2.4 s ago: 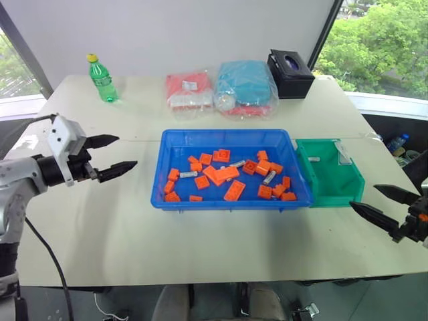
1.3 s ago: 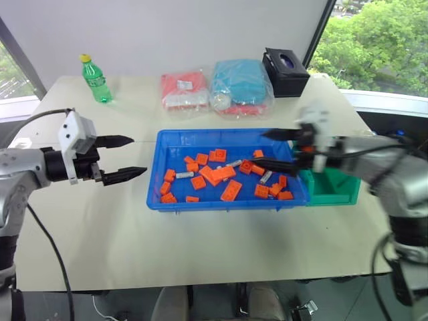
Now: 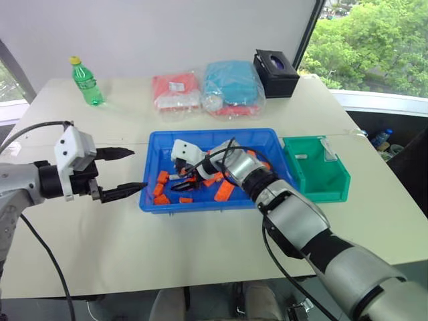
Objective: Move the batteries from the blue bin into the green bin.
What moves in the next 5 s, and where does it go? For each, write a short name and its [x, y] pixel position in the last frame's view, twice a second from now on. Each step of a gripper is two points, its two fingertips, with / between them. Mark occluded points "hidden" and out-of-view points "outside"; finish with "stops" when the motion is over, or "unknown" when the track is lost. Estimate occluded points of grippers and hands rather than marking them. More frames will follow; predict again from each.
grey battery: [178, 177] [177, 175] [175, 173] [300, 151] [316, 165] hidden hidden hidden [301, 171] hidden hidden
grey battery: [217, 178] [217, 178] [217, 178] [219, 177] [221, 177] [221, 177] [221, 177] [221, 178] [222, 180] [224, 179] [229, 171]
long orange brick: [217, 174] [217, 174] [217, 174] [219, 173] [222, 173] [221, 173] [221, 173] [208, 168] [185, 166] [175, 183] [172, 188]
left gripper: [135, 152]/[148, 184] [138, 148]/[151, 178] [142, 144]/[154, 174] [162, 144]/[173, 174] [171, 140]/[182, 169] [175, 140]/[185, 171] [172, 144]/[183, 176] [168, 143]/[180, 174] [167, 141]/[180, 173] [171, 138]/[184, 169] [175, 139]/[187, 168]
right gripper: [175, 167]/[171, 189] [177, 169]/[173, 181] [179, 170]/[176, 176] [297, 148]/[294, 152] [336, 148]/[319, 153] [251, 148]/[242, 165] [217, 162]/[212, 187] [206, 159]/[201, 179] [182, 159]/[178, 174] [210, 150]/[197, 165] [236, 151]/[221, 162]

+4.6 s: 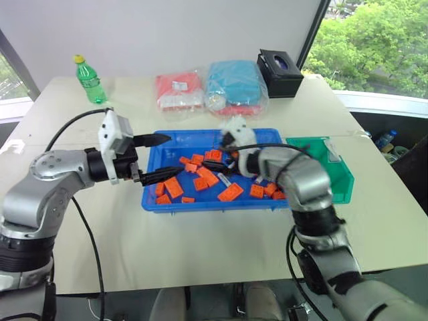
grey battery: [224, 179] [231, 168] [241, 154] [280, 137] [310, 162] [314, 179] hidden hidden hidden hidden hidden
grey battery: hidden [231, 166] [233, 166] [235, 167] [234, 166] [233, 166] [232, 166] [226, 166] [223, 164] [221, 162] [219, 162]
left gripper: [172, 138]/[185, 168] [176, 138]/[188, 168] [177, 138]/[189, 168] [177, 138]/[189, 169] [181, 134]/[192, 164] [182, 134]/[193, 162] [178, 133]/[191, 163] [170, 133]/[185, 163] [174, 130]/[187, 160] [179, 128]/[191, 158] [173, 129]/[186, 160]
right gripper: [215, 148]/[201, 163] [237, 150]/[223, 161] [246, 146]/[237, 154] [282, 138]/[276, 141] [312, 156]/[304, 159] [254, 141]/[244, 159] [233, 157]/[230, 174] [228, 160]/[226, 169] [226, 156]/[221, 168] [237, 150]/[228, 168] [223, 155]/[217, 169]

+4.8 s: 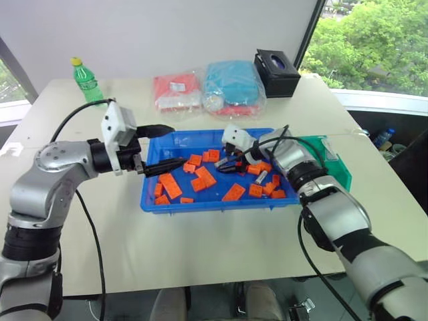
grey battery: [221, 162] [215, 163] [283, 161] [338, 159] hidden [322, 174] [324, 175] [326, 174] hidden hidden [326, 174]
square orange brick: [214, 156] [214, 153] [217, 149] [220, 146] stops
left gripper: [175, 129]/[188, 160] [169, 129]/[183, 160] [180, 131]/[193, 161] [192, 132]/[203, 161] [191, 136]/[203, 165] [194, 136]/[206, 167] [194, 134]/[207, 164] [193, 132]/[206, 162] [193, 130]/[206, 160] [191, 129]/[204, 159] [191, 128]/[204, 158]
right gripper: [223, 151]/[216, 170] [221, 160]/[219, 167] [285, 160]/[280, 165] [340, 160]/[332, 165] [296, 148]/[289, 150] [273, 174]/[263, 177] [266, 173]/[253, 179] [270, 172]/[251, 180] [268, 169]/[247, 176] [268, 166]/[246, 171] [270, 167]/[250, 171]

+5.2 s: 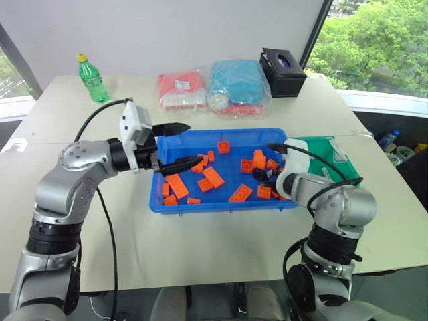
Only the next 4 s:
grey battery: [269, 175] [265, 174] [256, 172] [243, 171] [244, 171] [243, 171] [244, 169] [310, 161] [330, 173]
left gripper: [191, 127]/[204, 158] [190, 127]/[203, 157] [190, 126]/[203, 157] [196, 128]/[207, 159] [197, 126]/[208, 156] [197, 130]/[208, 162] [196, 127]/[207, 158] [196, 133]/[206, 163] [188, 135]/[197, 165]
right gripper: [271, 168]/[252, 171] [266, 168]/[249, 171] [259, 171]/[253, 174] [282, 138]/[276, 140] [253, 171]/[235, 175] [249, 167]/[230, 172] [248, 169]/[240, 172] [312, 162]/[306, 164] [341, 156]/[321, 166]

